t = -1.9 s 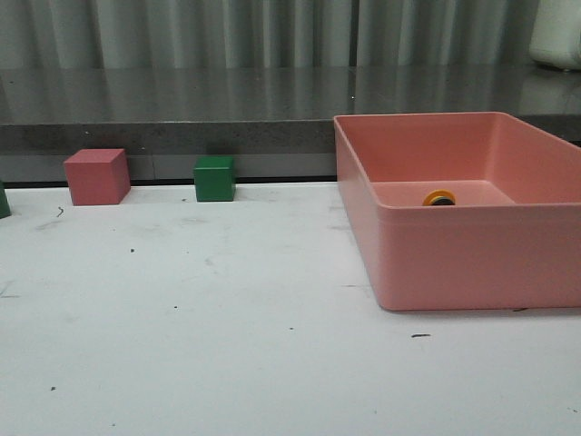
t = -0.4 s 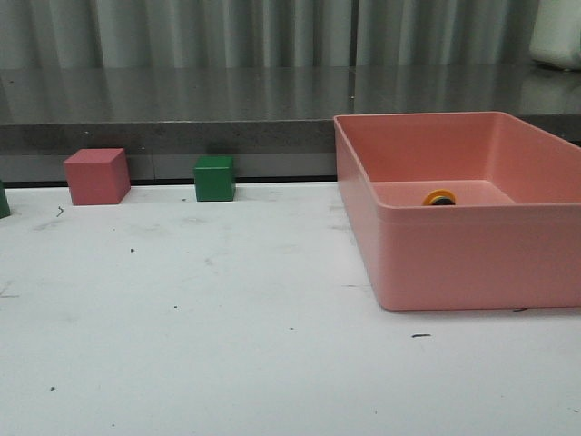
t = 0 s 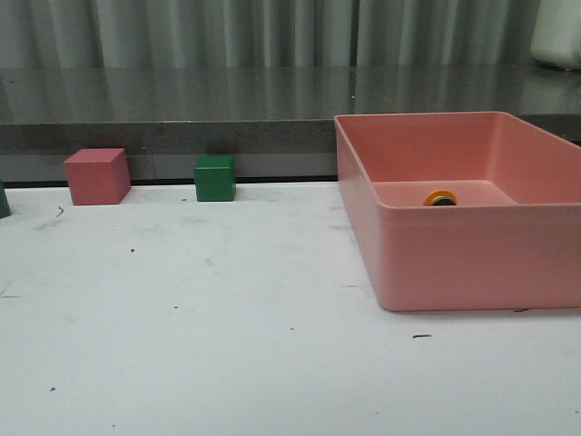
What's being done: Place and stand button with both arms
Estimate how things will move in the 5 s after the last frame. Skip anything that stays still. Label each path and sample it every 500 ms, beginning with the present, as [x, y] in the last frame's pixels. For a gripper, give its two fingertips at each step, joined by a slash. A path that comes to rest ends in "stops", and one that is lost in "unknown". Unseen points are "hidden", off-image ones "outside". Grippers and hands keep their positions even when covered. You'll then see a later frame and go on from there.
yellow-capped push button: [445, 221] [445, 221] [445, 221] [445, 221] [445, 221] [445, 221] [450, 220] [456, 106] [335, 19] [185, 175] [151, 257]
robot's right gripper: outside outside outside outside [433, 100]/[497, 112] [417, 196]/[474, 201] [430, 226]/[463, 229] [434, 139]/[469, 144] [304, 5]/[344, 20] [66, 198]/[120, 205] [134, 271]/[177, 272]

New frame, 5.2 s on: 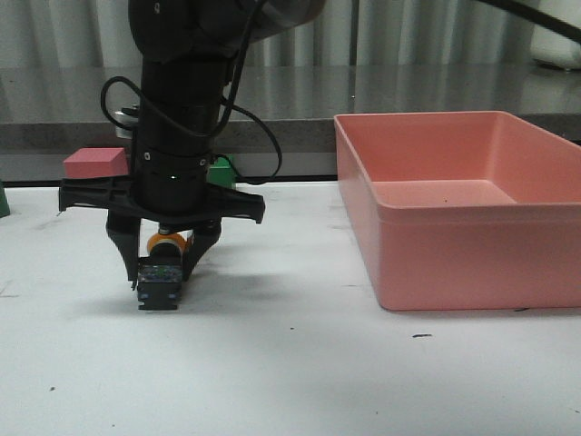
robot's left gripper: outside outside outside outside outside outside outside outside [46, 167]/[114, 156] [114, 243]/[176, 239] [142, 272]/[199, 269]
robot's right gripper: [136, 277]/[179, 278] [125, 257]/[190, 259] [208, 16]/[208, 16] outside outside outside stops

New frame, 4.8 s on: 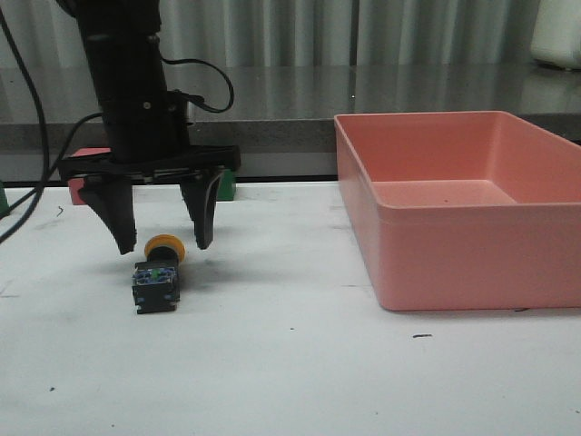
yellow-capped push button: [158, 274] [158, 274] [148, 264] [138, 253] [107, 182] [76, 180] [65, 219] [57, 254] [58, 255] [55, 257] [53, 259]
robot's left gripper: [138, 255]/[196, 252] [136, 278]/[193, 273] [147, 282]/[188, 278] [146, 276]/[179, 274] [102, 160]/[134, 162] [69, 176]/[100, 175] [59, 192]/[90, 195] [51, 241]/[81, 244] [53, 241]/[88, 245] [54, 230]/[105, 238] [28, 134]/[83, 134]

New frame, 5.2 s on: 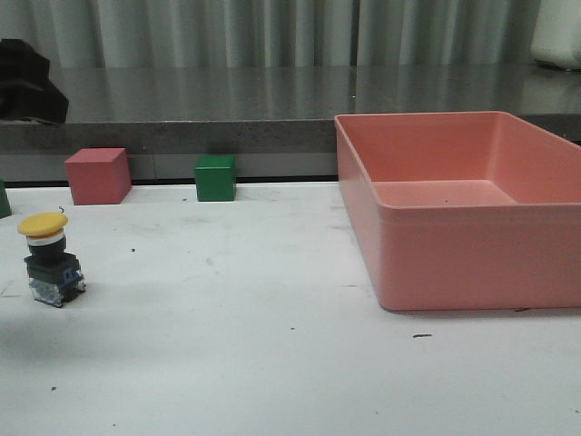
robot's left gripper: [4, 126]/[60, 123] outside outside stops

